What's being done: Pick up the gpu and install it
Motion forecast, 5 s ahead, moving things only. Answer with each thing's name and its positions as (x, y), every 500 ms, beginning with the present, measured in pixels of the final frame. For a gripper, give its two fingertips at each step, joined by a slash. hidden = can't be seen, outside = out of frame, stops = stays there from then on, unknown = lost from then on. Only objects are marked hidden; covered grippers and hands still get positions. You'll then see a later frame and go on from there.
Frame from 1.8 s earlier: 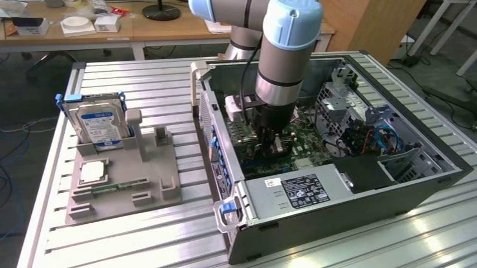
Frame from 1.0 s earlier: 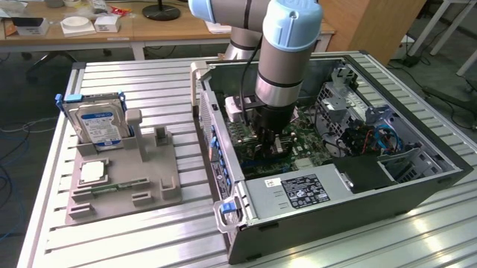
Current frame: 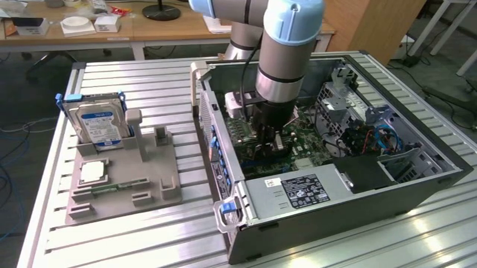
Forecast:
gripper: (260, 149)/(264, 158) (262, 145)/(265, 154) (263, 141)/(266, 150) (264, 138)/(267, 146) (264, 138)/(267, 144) (266, 141)/(266, 141) (266, 141)/(266, 141) (266, 141)/(266, 141) (266, 141)/(266, 141) (259, 142)/(260, 142) (252, 143)/(252, 143)

